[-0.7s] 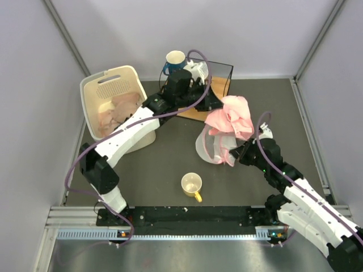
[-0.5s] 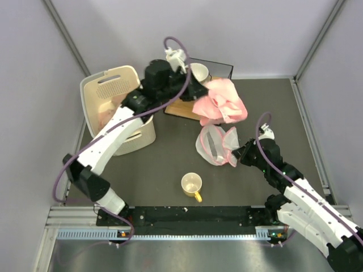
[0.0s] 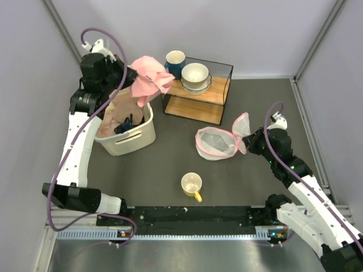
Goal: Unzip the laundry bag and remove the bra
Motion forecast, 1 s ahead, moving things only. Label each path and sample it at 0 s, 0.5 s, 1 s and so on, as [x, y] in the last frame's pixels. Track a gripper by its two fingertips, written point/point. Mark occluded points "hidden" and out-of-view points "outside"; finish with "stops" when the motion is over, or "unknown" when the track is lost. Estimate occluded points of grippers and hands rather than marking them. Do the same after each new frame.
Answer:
pink bra: [150, 79] [134, 110] [132, 113]
white mesh laundry bag with pink trim: [222, 140] [241, 137] [255, 138]
robot's left gripper: [137, 73]/[137, 73] [112, 98]/[128, 86] [127, 101]/[145, 93]
robot's right gripper: [245, 138]/[245, 138] [260, 124]/[260, 124] [266, 98]/[284, 109]

